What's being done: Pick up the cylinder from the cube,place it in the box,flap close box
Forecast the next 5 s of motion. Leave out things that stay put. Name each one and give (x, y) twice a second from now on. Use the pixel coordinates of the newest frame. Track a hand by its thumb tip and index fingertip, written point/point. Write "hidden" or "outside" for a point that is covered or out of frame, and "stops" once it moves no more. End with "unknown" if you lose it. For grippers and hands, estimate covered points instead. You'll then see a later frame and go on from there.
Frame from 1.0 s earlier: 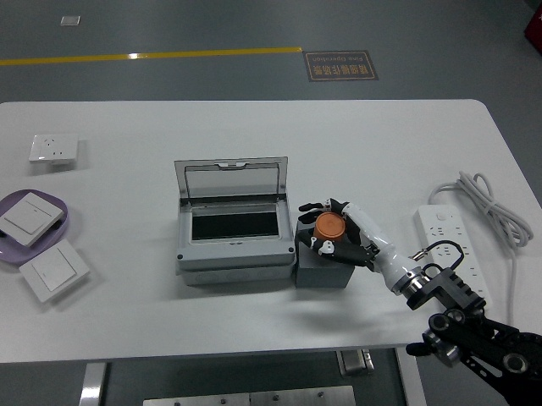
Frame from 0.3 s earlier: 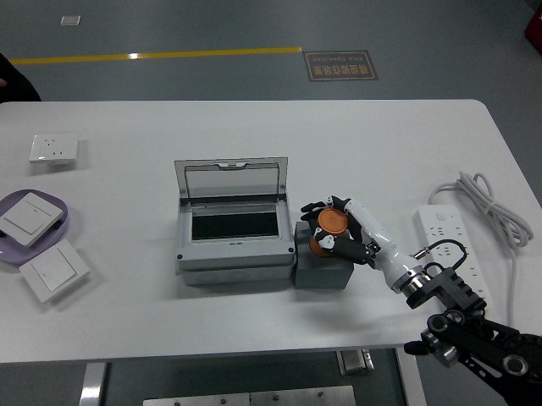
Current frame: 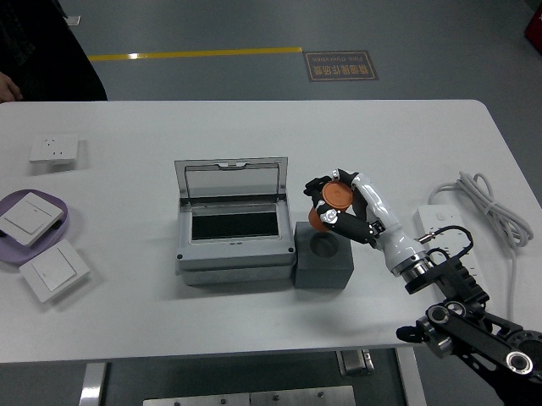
orange cylinder: (331, 206) (268, 195) (243, 202) (245, 212) (244, 217) (233, 225) (231, 223) (231, 223) (231, 223) (231, 223) hidden
transparent hinged box lid: (231, 178) (231, 178) (231, 178) (231, 178) (231, 178) (231, 178) (231, 178) (231, 178) (231, 180) (232, 192) (235, 213)
black and white robot hand: (315, 198)/(306, 186) (240, 195)/(232, 185) (215, 210)/(207, 197) (219, 223)/(212, 206) (223, 232)/(200, 202) (214, 246)/(198, 194) (200, 224)/(184, 158) (226, 160)/(219, 123) (245, 152)/(242, 129) (236, 183)/(231, 161) (238, 210)/(230, 187)
human hand on the left: (21, 96)/(14, 101) (77, 98)/(69, 106) (123, 92)/(116, 99) (175, 63)/(174, 72) (168, 78)/(165, 90) (174, 86)/(172, 98) (173, 114)/(168, 132) (198, 146)/(175, 182) (208, 159)/(178, 203) (209, 160)/(176, 203) (181, 132)/(148, 163)
human hand on the right: outside (218, 56)/(220, 62) (230, 54)/(231, 60) outside outside outside outside (262, 158)/(290, 202) (262, 158)/(290, 202) (264, 157)/(290, 203) (282, 142)/(290, 166)

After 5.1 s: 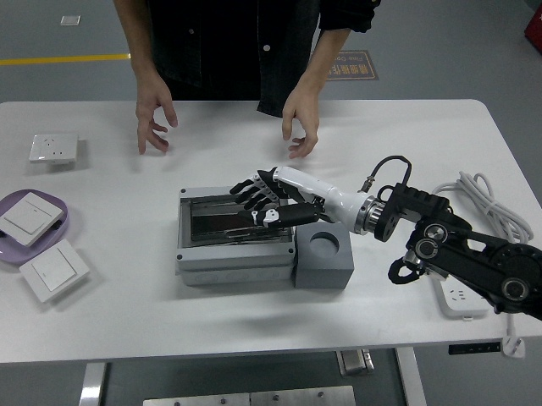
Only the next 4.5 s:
black and white robot hand: (239, 215)/(230, 192) (300, 146)/(296, 123) (349, 122)/(347, 102) (374, 125)/(372, 109) (396, 118)/(394, 103) (411, 114)/(406, 101) (413, 118)/(408, 107) (417, 116)/(413, 105) (406, 114)/(402, 101) (399, 113)/(395, 102)
human hand on the left: (174, 125)/(141, 153) (143, 81)/(134, 94) outside outside outside outside outside outside outside outside

